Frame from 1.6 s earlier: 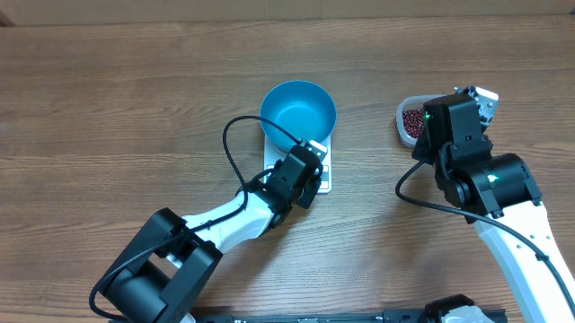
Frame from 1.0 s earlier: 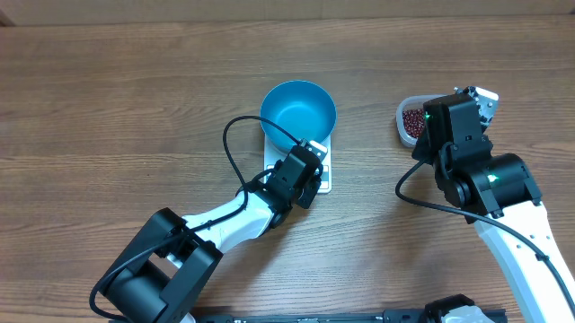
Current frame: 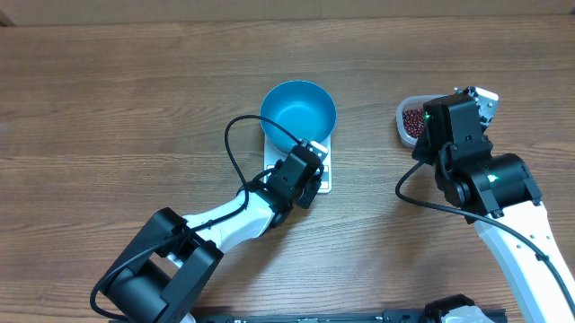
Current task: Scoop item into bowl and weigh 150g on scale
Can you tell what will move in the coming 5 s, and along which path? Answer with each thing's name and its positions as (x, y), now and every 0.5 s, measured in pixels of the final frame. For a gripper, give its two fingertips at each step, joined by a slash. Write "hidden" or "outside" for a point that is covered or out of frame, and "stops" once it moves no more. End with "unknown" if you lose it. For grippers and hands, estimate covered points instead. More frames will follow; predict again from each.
robot's left gripper: (304, 173)/(304, 173) (304, 173)/(304, 173) (296, 176)/(302, 180) (276, 175)/(313, 199) (266, 177)/(305, 202) (248, 184)/(289, 209) (252, 194)/(291, 219) (257, 190)/(294, 217) (252, 183)/(291, 208) stops

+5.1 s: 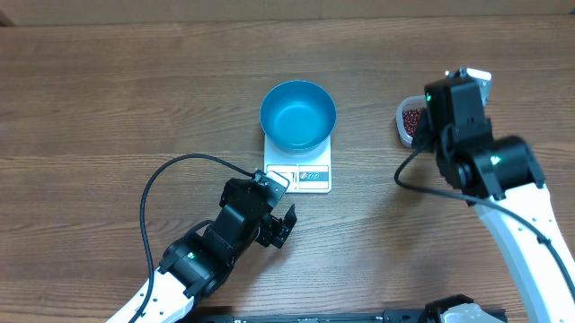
blue measuring scoop: hidden (458, 121) (457, 123) (454, 124) (452, 124) (447, 124) (445, 123) (441, 123) (435, 123) stops
robot's right gripper: (445, 119)/(445, 119) (456, 93)/(456, 93) (450, 100)/(450, 100) (447, 101)/(447, 101) (445, 104)/(445, 104) (435, 106)/(435, 106) (429, 108)/(429, 108) (425, 110)/(425, 110) (418, 112)/(418, 112) (420, 110)/(420, 110) (427, 109)/(427, 109)

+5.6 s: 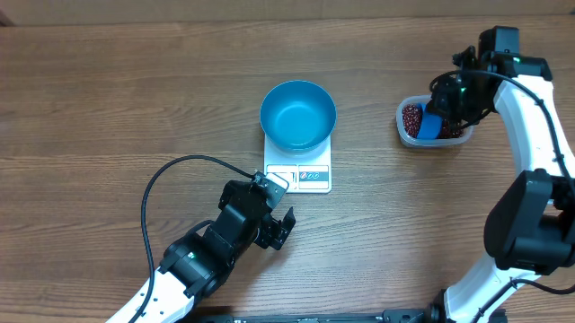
robot's right gripper: (429, 110)/(429, 110) (425, 112)/(425, 112) (436, 114)/(436, 114) (437, 116)/(437, 116) (443, 119)/(443, 119) (447, 122)/(447, 122) (449, 123)/(449, 123) stops

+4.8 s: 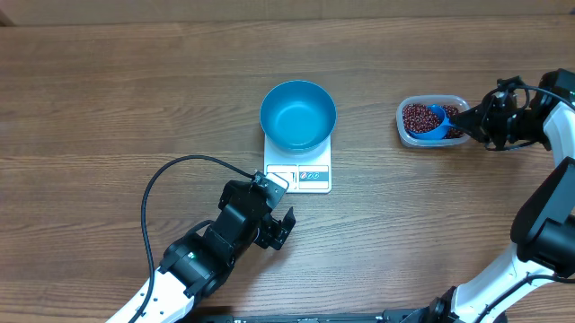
blue measuring scoop: (436, 122) (437, 120) (440, 120) (442, 119) (442, 119) (443, 117) (441, 110) (436, 102) (419, 95) (386, 87) (350, 85)
robot's right gripper: (452, 122)/(452, 122) (450, 119)/(450, 119) (457, 120)/(457, 120) (461, 121)/(461, 121) (459, 119)/(459, 119) (460, 117)/(460, 117) (461, 112)/(461, 112) (462, 104)/(462, 104) (439, 101)/(439, 101) (413, 85)/(413, 85) (368, 79)/(368, 79)

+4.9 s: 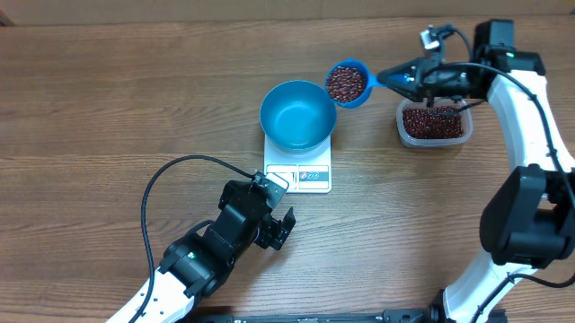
blue measuring scoop: (357, 83) (324, 93) (304, 101) (306, 105) (311, 106) (315, 105) (316, 107) (319, 110) (320, 113) (316, 116) hidden
robot's right gripper: (379, 79)/(379, 79) (331, 84)/(331, 84) (318, 94)/(319, 94) (315, 99)/(315, 99) (319, 100)/(319, 100) (324, 98)/(324, 98) (325, 99)/(325, 99) (326, 101)/(326, 101) (317, 106)/(317, 106) stops

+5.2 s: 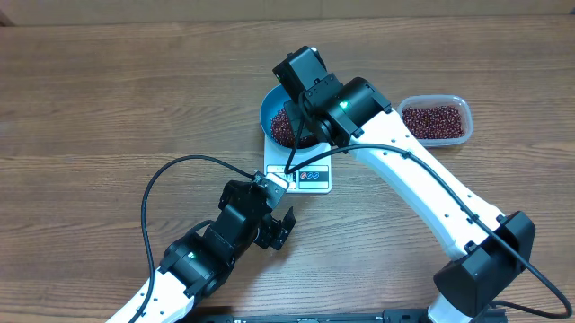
blue measuring scoop: hidden hidden hidden hidden hidden hidden (424, 81) (431, 96) (432, 109) hidden hidden
robot's right gripper: (312, 108)/(312, 108) (314, 109)/(314, 109) (315, 108)/(315, 108) (315, 108)/(315, 108) (307, 111)/(307, 111) (331, 91)/(331, 91) (430, 68)/(430, 68) (433, 73)/(433, 73) (437, 105)/(437, 105) (443, 102)/(443, 102) (441, 107)/(441, 107)

